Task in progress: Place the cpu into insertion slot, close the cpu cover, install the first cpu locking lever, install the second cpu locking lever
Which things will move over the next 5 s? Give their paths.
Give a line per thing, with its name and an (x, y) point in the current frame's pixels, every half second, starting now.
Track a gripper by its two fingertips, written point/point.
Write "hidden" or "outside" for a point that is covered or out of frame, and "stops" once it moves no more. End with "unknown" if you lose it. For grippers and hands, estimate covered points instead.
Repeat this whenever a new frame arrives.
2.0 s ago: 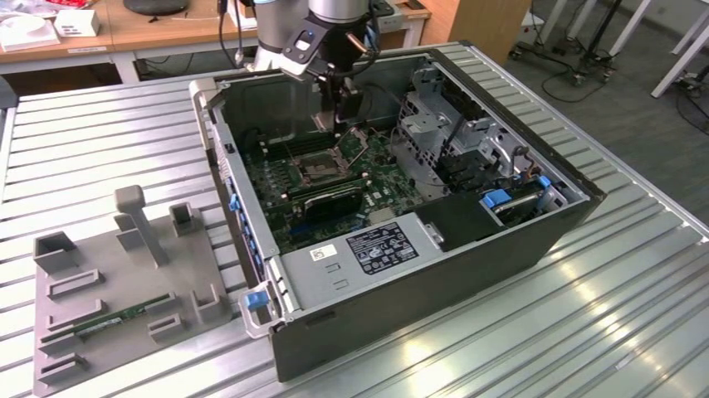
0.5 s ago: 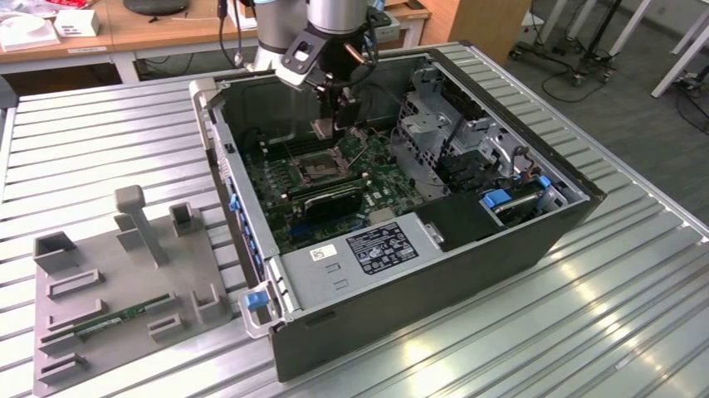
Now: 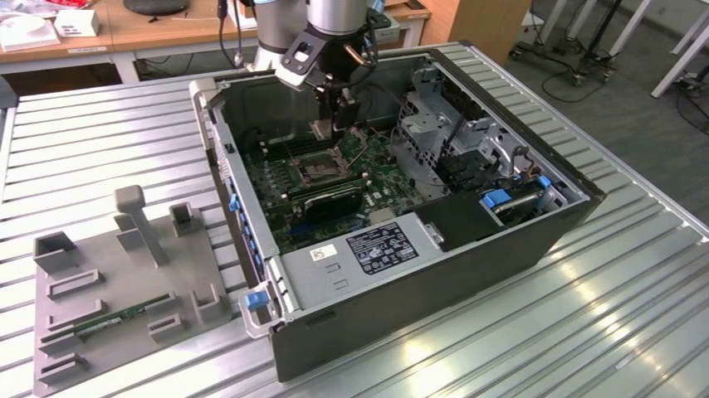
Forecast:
square silver CPU chip: (326, 129) (326, 130) (326, 130) (325, 133) (325, 134) (324, 137) (322, 140) (322, 141) (322, 142) stops
gripper: (337, 142)/(327, 125) (337, 142)/(327, 125) (336, 143)/(326, 126) (336, 145)/(326, 128) (335, 146)/(325, 129) (335, 148)/(325, 131) (334, 152)/(323, 135) (333, 155)/(323, 138) stops

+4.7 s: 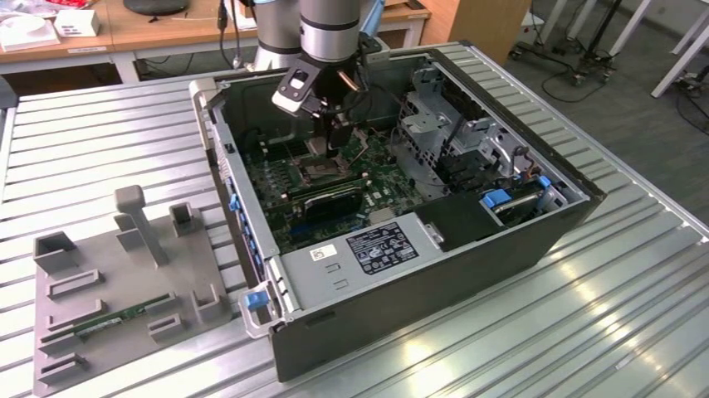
square silver CPU chip: (321, 146) (321, 147) (321, 149) (321, 152) (321, 156) (321, 158) (321, 160) stops
gripper: (332, 158)/(322, 141) (332, 158)/(322, 142) (331, 162)/(322, 145) (331, 165)/(321, 148) (331, 168)/(321, 152) (331, 170)/(321, 153) (330, 171)/(321, 154) stops

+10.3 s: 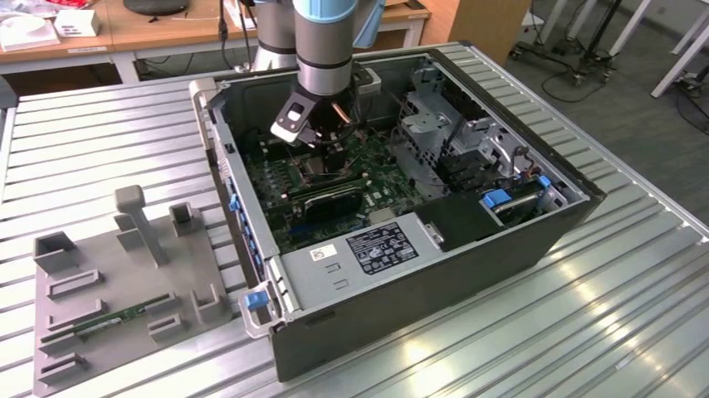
gripper: (328, 178)/(318, 159) (328, 178)/(318, 159) (328, 176)/(318, 157) (328, 173)/(318, 154) (329, 169)/(318, 150) (329, 167)/(318, 148) (329, 167)/(318, 148) (329, 167)/(318, 148) (329, 167)/(318, 148) (327, 165)/(320, 151) (325, 162)/(321, 155)

